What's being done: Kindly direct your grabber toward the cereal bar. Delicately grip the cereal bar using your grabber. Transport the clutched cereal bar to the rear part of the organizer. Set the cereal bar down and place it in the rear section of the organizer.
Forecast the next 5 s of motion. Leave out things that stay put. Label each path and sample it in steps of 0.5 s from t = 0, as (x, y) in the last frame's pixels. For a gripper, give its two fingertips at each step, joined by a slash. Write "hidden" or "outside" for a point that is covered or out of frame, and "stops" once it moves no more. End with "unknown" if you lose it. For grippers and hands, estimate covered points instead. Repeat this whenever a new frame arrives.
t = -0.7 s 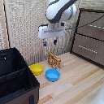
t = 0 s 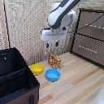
yellow cereal bar box: (54, 61) (54, 61) (54, 61) (54, 61) (55, 62) (55, 60) (59, 50) (57, 39) (54, 34) (48, 32) (42, 33)
gripper: (57, 45)/(48, 46) (60, 48)/(52, 49) (61, 54)/(53, 55) (60, 59)/(52, 60) (58, 59)/(52, 60) (57, 57)/(55, 57) (60, 47)/(58, 47) (59, 36)/(56, 36) (55, 31)/(53, 31) (52, 29)/(49, 28) (45, 30)/(42, 29)

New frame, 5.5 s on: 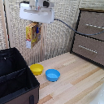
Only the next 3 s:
yellow cereal bar box: (33, 35) (24, 36) (13, 38) (5, 41) (1, 45) (2, 52) (3, 58)
gripper: (37, 32)/(34, 31) (28, 32)/(25, 31) (17, 33)/(14, 32) (4, 36)/(1, 34) (0, 40)/outside outside outside

